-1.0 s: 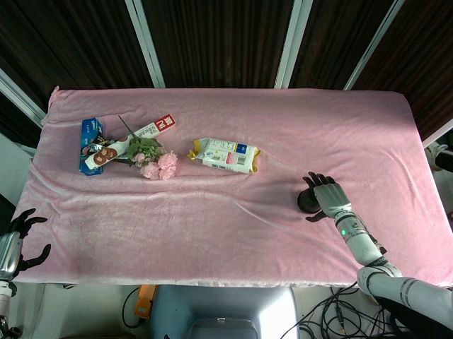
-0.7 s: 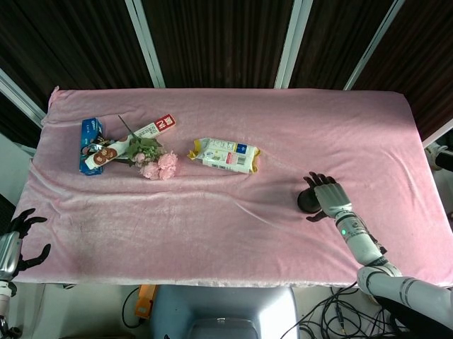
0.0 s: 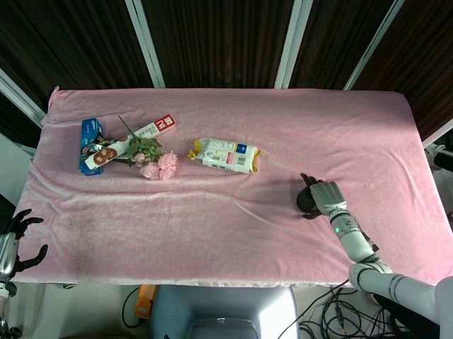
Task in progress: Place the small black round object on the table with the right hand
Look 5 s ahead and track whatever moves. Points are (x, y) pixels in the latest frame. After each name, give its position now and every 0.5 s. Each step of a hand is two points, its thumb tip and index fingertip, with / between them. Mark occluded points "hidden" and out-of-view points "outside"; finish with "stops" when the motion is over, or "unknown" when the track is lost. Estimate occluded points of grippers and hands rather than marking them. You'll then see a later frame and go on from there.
black dice cup cover: (309, 201) (309, 201) (307, 194) (298, 185) (306, 184) (316, 184) (298, 189) (301, 194) (305, 200) (306, 204) (306, 206)
black round base with dice: (308, 201) (308, 201) (306, 194) (294, 185) (304, 184) (314, 184) (289, 189) (298, 194) (303, 200) (304, 204) (303, 205)
right robot hand: (303, 215)/(301, 174) (302, 215)/(306, 184) (299, 207)/(304, 177) (285, 201)/(290, 169) (296, 200)/(299, 168) (308, 198)/(309, 167) (285, 206)/(287, 173) (292, 209)/(293, 178) (298, 214)/(298, 184) (301, 218)/(300, 188) (302, 219)/(296, 184)

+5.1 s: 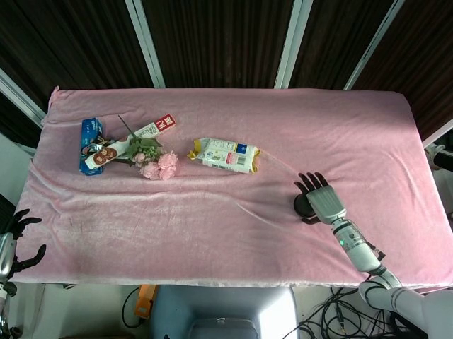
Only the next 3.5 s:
black dice cup cover: (306, 206) (306, 206) (306, 206) (307, 204) (319, 201) (334, 204) (348, 212) (350, 213)
right robot hand: (302, 220)/(294, 182) (302, 218)/(294, 177) (305, 216)/(299, 186) (303, 215)/(303, 187) (313, 213)/(316, 184) (329, 217)/(331, 183) (343, 224)/(342, 182) (356, 231)/(370, 182)

